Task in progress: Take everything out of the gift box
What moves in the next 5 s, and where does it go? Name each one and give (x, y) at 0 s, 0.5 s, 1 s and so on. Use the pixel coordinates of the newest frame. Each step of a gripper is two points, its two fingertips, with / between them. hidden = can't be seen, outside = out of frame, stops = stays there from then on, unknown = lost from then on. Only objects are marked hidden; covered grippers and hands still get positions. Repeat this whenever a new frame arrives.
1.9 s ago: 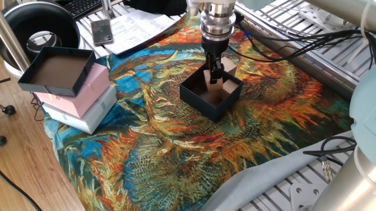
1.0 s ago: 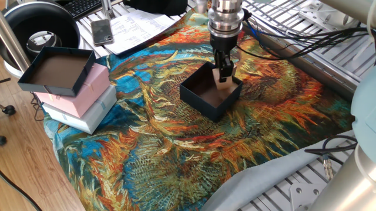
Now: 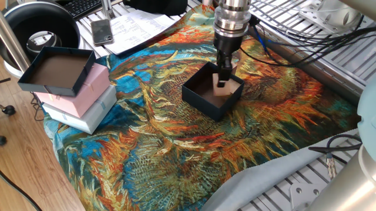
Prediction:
wooden cube: (223, 84) (210, 86) (204, 88) (195, 92) (187, 95) (181, 97) (176, 101) (173, 104) (173, 104) stops
gripper: (220, 86)/(219, 78) (209, 86)/(211, 79) (201, 87)/(204, 81) (192, 90)/(195, 85) (184, 94)/(188, 88) (177, 96)/(181, 91) (172, 98)/(177, 93) (169, 102)/(173, 97) (167, 105)/(174, 95) (166, 106)/(174, 94) (164, 106)/(174, 92)

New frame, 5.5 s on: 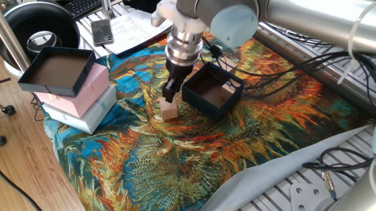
gripper: (168, 102)/(175, 92) (182, 92)/(187, 83) (200, 87)/(203, 77) (214, 88)/(215, 79) (220, 91)/(221, 81) (222, 92)/(223, 80) (224, 90)/(226, 78) (223, 88)/(227, 77) (221, 86)/(225, 78) (216, 87)/(220, 80) (218, 86)/(223, 75)

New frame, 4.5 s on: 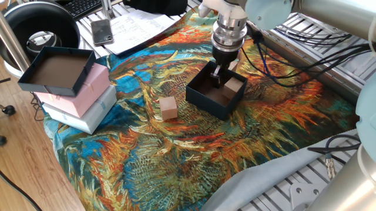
wooden cube: (233, 88) (234, 88) (236, 87) (237, 87) (237, 87) (239, 86) (239, 86) (240, 87) (240, 87) (241, 87) (245, 85)
dark blue gift box: (217, 90) (217, 90) (220, 90) (221, 90) (221, 90) (223, 88) (223, 89) (224, 90) (224, 90) (225, 90) (229, 89)
gripper: (216, 87)/(220, 80) (218, 86)/(223, 74) (223, 86)/(226, 73) (223, 88)/(226, 78) (222, 89)/(226, 78) (227, 88)/(229, 74) (230, 87)/(232, 77) (230, 88)/(232, 80) (228, 89)/(231, 81) (233, 83)/(236, 74) (236, 82)/(240, 69)

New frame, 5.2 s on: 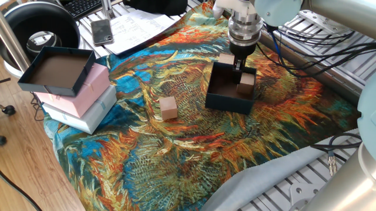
wooden cube: (246, 83) (246, 82) (246, 83) (245, 86) (246, 84) (246, 84) (248, 82) (249, 81) (247, 81) (239, 78) (231, 76)
gripper: (236, 83)/(239, 69) (234, 85)/(237, 70) (231, 88)/(234, 74) (230, 90)/(234, 77) (236, 86)/(237, 70) (238, 85)/(238, 68) (241, 87)/(239, 70) (240, 88)/(239, 79) (241, 87)/(240, 81) (235, 83)/(236, 76) (219, 78)/(220, 71)

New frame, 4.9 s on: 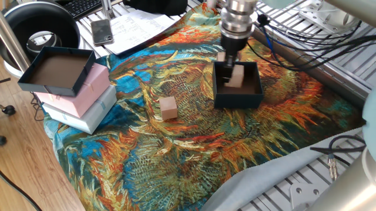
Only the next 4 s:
wooden cube: (234, 76) (220, 75) (205, 75) (191, 74) (187, 77) stops
gripper: (226, 80)/(227, 73) (207, 75)/(209, 68) (192, 74)/(194, 68) (184, 75)/(186, 70) (178, 79)/(181, 74) (175, 85)/(182, 71) (174, 82)/(183, 64) (181, 69)/(181, 69) (182, 66)/(183, 66)

